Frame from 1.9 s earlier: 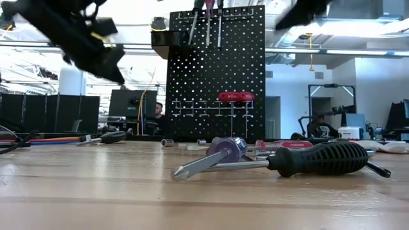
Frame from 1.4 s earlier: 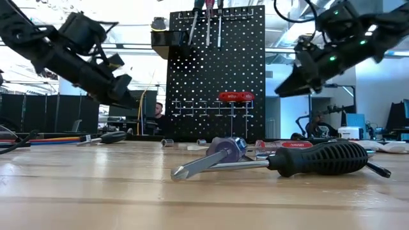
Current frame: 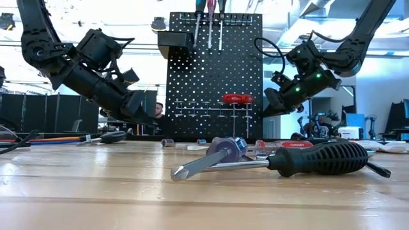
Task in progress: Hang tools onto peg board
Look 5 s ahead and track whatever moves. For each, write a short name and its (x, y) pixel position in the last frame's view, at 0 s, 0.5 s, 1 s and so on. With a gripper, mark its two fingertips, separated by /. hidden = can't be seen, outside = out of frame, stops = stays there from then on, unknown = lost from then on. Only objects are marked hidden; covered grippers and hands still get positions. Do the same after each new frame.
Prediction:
red clear-handled screwdriver: (258, 146) (258, 146) (258, 146) (258, 146) (258, 146) (259, 146) (248, 123) hidden hidden hidden hidden
robot's left gripper: (144, 122)/(150, 122) (145, 122)/(151, 122) (138, 121)/(142, 124) (143, 111)/(139, 113) (198, 135)/(199, 142) (208, 155)/(208, 157) (199, 134)/(200, 134) (218, 28)/(218, 28) outside outside outside
robot's right gripper: (262, 117)/(263, 117) (263, 117)/(264, 117) (273, 105)/(273, 105) (289, 84)/(289, 84) (326, 94)/(314, 101) (328, 96)/(313, 104) (326, 88)/(315, 94) (337, 32)/(327, 40) (335, 26)/(327, 34) outside outside

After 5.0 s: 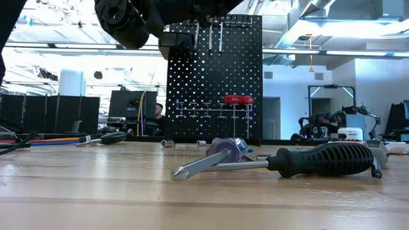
red clear-handled screwdriver: hidden hidden hidden (233, 3) (234, 2) (235, 1) (234, 9) (234, 14) (233, 18) stops
robot's left gripper: outside outside (249, 44)/(256, 43) (244, 70)/(253, 71) (244, 70)/(253, 71) (244, 70)/(253, 71) (244, 70)/(253, 70) (246, 68)/(254, 68) (220, 69)/(220, 73) (209, 132)/(222, 127) (215, 122)/(238, 115)
robot's right gripper: outside outside outside outside outside outside outside outside outside outside/(332, 6) outside

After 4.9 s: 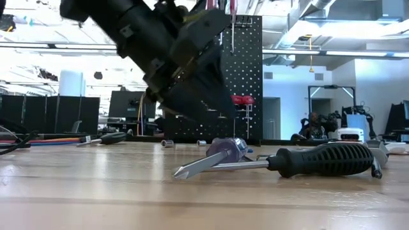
blue clear-handled screwdriver: (215, 156) (190, 155) (173, 131) (174, 81) (176, 50) (177, 43) (178, 36) (202, 24) (226, 13) (246, 4) (247, 6)
robot's left gripper: (213, 122)/(234, 115) (220, 148)/(243, 156) (210, 159)/(216, 165) (205, 66)/(212, 67) (207, 17)/(208, 8) (206, 5)/outside (206, 2)/outside (205, 21)/(210, 7) (193, 55)/(203, 42) (193, 56)/(203, 44) (192, 58)/(202, 46)
robot's right gripper: outside outside outside (349, 35)/(336, 45) outside/(262, 9) outside/(222, 6) outside outside outside outside outside

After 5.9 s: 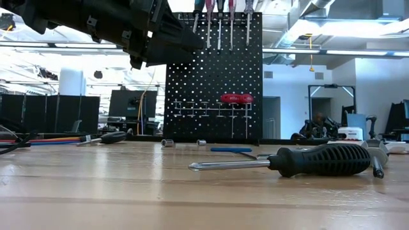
robot's left gripper: (192, 57)/(202, 46) (192, 58)/(202, 45) (192, 58)/(202, 45) (192, 58)/(202, 45) (192, 58)/(202, 45) (192, 59)/(202, 47) (162, 75)/(171, 74) (148, 120)/(153, 121) (143, 102)/(141, 104) (74, 72)/(63, 72) outside
robot's right gripper: outside outside outside outside outside outside (268, 2)/(268, 8) (297, 70)/(290, 79) (295, 59)/(280, 72) (297, 50)/(281, 64) (286, 52)/(274, 66)

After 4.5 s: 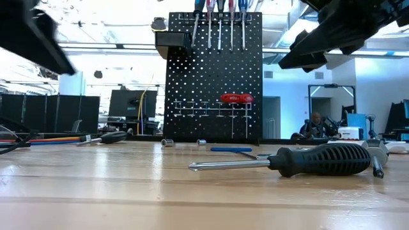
black-framed safety glasses: (6, 138) (6, 138) (6, 138) (14, 131) (72, 131) (156, 119) (180, 126) (194, 139) (197, 142) stops
robot's left gripper: (74, 72)/(63, 72) outside outside outside (67, 145)/(66, 146) (168, 107)/(167, 107) (184, 109)/(182, 107) (115, 88)/(104, 85) outside (13, 129)/outside outside
robot's right gripper: (297, 50)/(281, 64) (286, 52)/(274, 66) (285, 53)/(273, 66) (286, 53)/(273, 66) (284, 50)/(272, 64) (284, 49)/(271, 63) (284, 48)/(271, 63) (287, 52)/(274, 66) (283, 48)/(271, 62) stops

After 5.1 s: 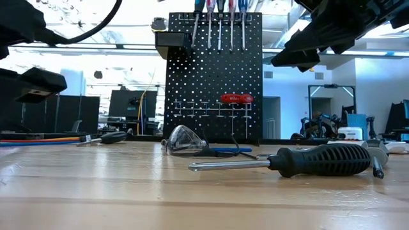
chrome ratchet wrench: (313, 151) (313, 151) (313, 151) (313, 151) (313, 151) (313, 151) (313, 151) (313, 151) (311, 150) (285, 135) (271, 127)
robot's left gripper: outside (102, 112)/(98, 114) (180, 10)/(181, 10) (171, 23)/(173, 23) (176, 43)/(178, 44) (168, 32)/(173, 34) (152, 3)/(154, 3) (181, 34)/(184, 31) (203, 68)/(207, 68) (216, 83)/(220, 82) (226, 74)/(228, 71)
robot's right gripper: (286, 47)/(273, 62) (288, 47)/(274, 61) (289, 49)/(275, 63) (281, 64)/(270, 72) (294, 63)/(282, 70) (296, 55)/(283, 63) (300, 106)/(285, 109) (329, 151)/(309, 149) (326, 156)/(315, 154) (307, 168)/(302, 166) (279, 93)/(278, 94)

